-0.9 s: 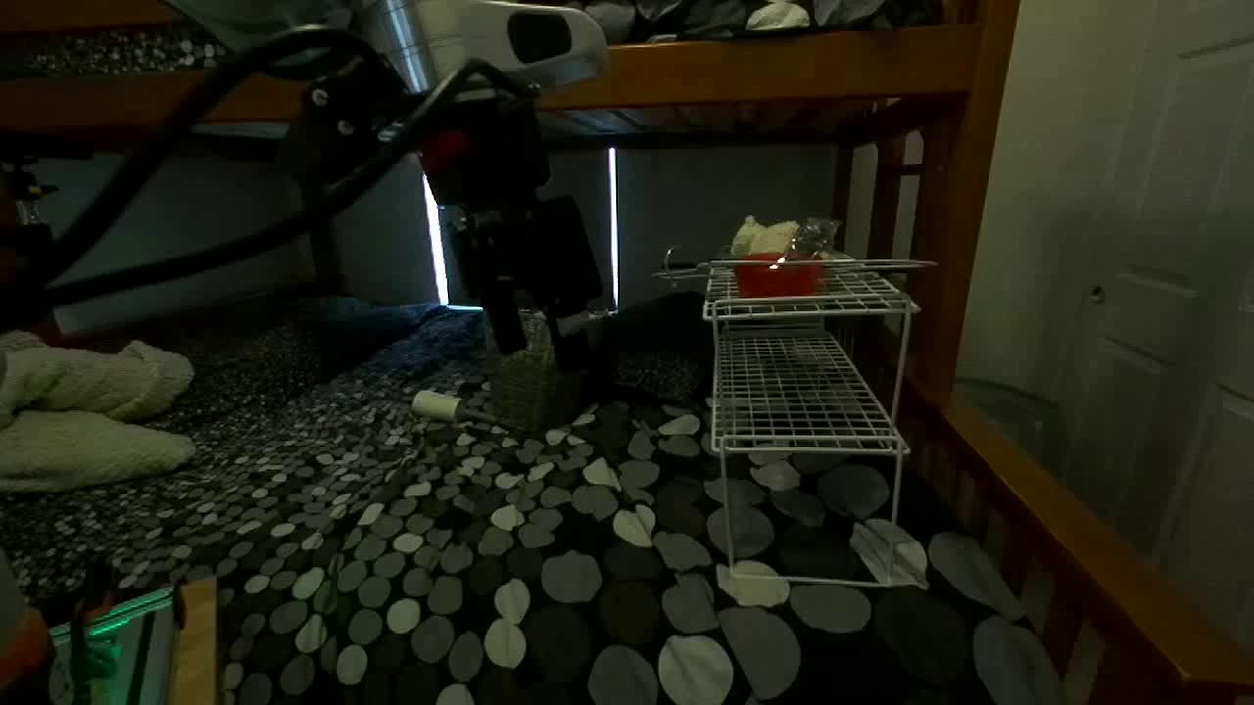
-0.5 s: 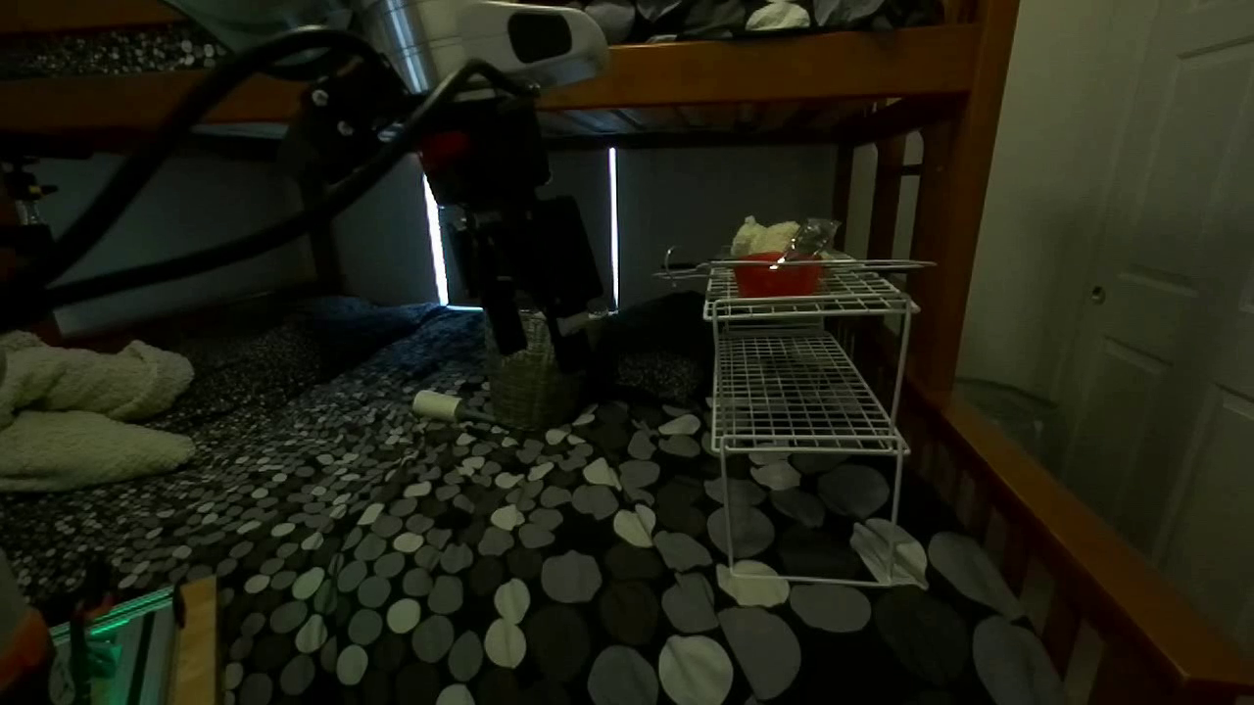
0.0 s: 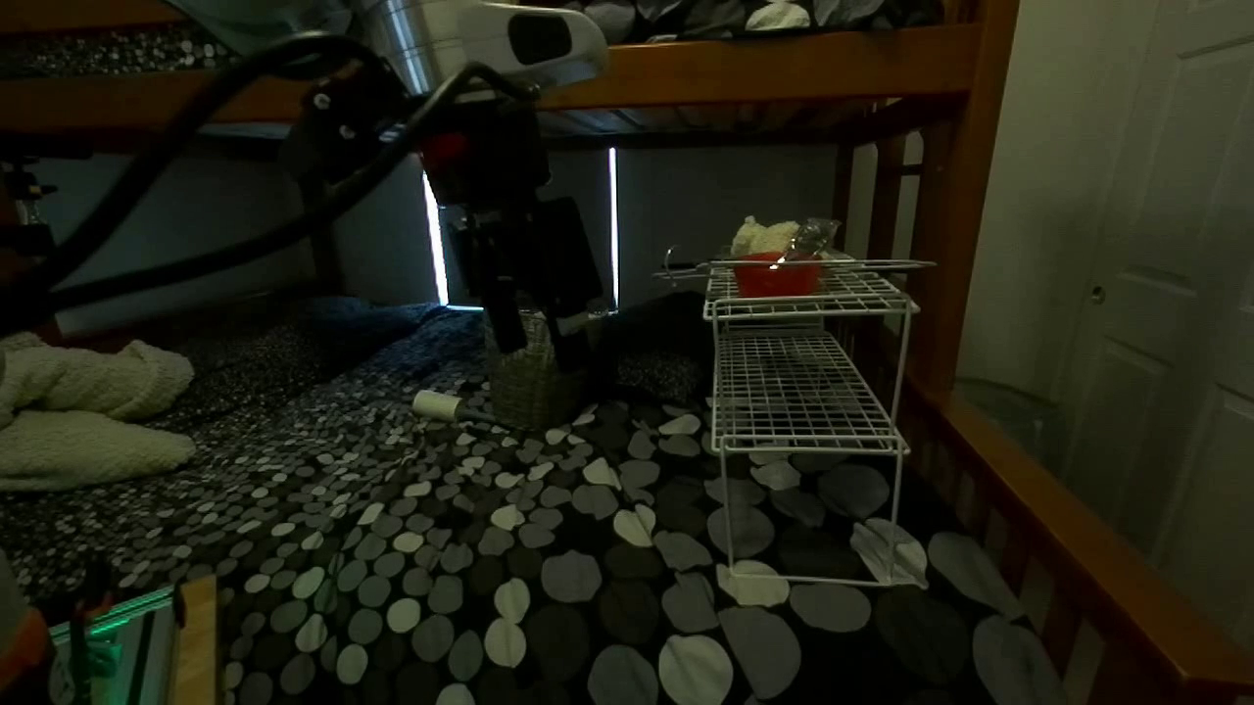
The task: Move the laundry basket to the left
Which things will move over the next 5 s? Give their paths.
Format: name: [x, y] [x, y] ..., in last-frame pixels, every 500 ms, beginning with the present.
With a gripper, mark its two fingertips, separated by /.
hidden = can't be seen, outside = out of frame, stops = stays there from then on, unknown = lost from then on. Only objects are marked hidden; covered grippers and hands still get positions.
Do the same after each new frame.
woven laundry basket: [543, 364] [543, 364] [543, 364] [543, 364] [543, 364] [543, 364] [543, 364] [543, 364] [537, 363] [535, 353] [530, 342]
gripper: [578, 366]/[519, 351] [528, 326]/[495, 297] [532, 307]/[502, 280] [518, 348]/[507, 314] [525, 335]/[508, 306] [529, 333]/[518, 301] [527, 335]/[525, 304] [514, 349]/[516, 328] [516, 348]/[516, 342] [525, 341]/[525, 338] [536, 319]/[536, 316]

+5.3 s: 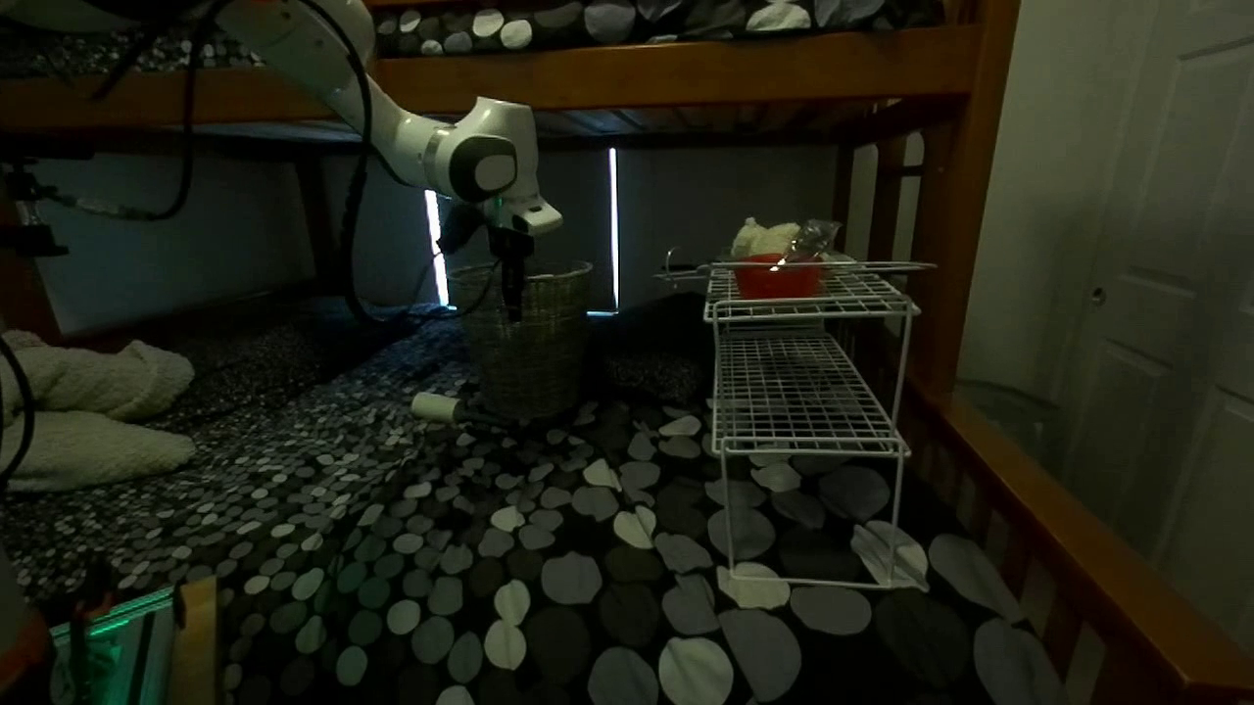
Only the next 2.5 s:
woven laundry basket: [523, 337] [501, 350] [479, 363] [447, 371] [394, 367] [359, 364]
gripper: [517, 316]/[517, 313] [481, 310]/[483, 307] [465, 327]/[467, 324] [429, 339]/[431, 336] [383, 324]/[383, 320] [362, 355]/[361, 350]

